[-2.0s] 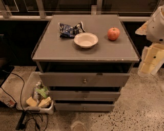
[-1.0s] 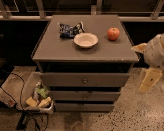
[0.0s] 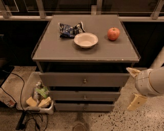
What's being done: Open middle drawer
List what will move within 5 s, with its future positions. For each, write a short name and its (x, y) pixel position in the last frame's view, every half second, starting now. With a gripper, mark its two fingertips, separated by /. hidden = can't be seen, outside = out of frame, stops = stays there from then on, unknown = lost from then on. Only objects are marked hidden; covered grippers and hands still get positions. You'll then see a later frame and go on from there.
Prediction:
robot gripper: (127, 69)/(128, 110) (123, 71)/(125, 110) (120, 73)/(122, 111) (117, 77)/(118, 112) (113, 83)/(113, 115) (111, 84)/(111, 116) (109, 86)/(109, 117) (104, 90)/(105, 118) (104, 91)/(103, 117) (104, 90)/(103, 115) (104, 90)/(102, 115)

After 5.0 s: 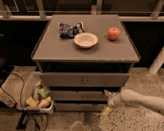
gray wooden drawer with knob: (85, 94) (85, 94) (85, 94) (85, 94) (85, 94) (85, 94) (85, 95) (85, 97) (84, 99) (84, 100) (84, 100)
robot gripper: (104, 90)/(102, 115) (104, 88)/(101, 112) (104, 87)/(101, 111) (103, 87)/(100, 111) (102, 88)/(100, 111) (101, 89)/(99, 106) (100, 90)/(99, 99) (100, 93)/(99, 100) (100, 96)/(99, 103) (100, 97)/(99, 105) (100, 98)/(99, 105)

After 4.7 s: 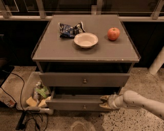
gray wooden drawer with knob: (84, 100) (84, 100) (84, 101) (84, 101) (84, 101) (84, 103) (84, 106) (85, 105) (85, 105) (85, 105) (84, 106)
robot gripper: (100, 98)/(99, 105) (100, 98)/(99, 106) (101, 98)/(100, 107) (103, 99)/(101, 110) (104, 100)/(102, 112) (105, 106)/(104, 114) (106, 112)/(106, 117) (106, 111)/(107, 121) (108, 106)/(109, 128) (110, 104)/(109, 130) (109, 109)/(109, 126)

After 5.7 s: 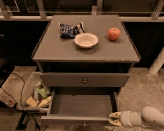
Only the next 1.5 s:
robot gripper: (108, 116)/(109, 121) (111, 120)/(112, 125) (114, 124)/(115, 129) (116, 127)/(117, 130)

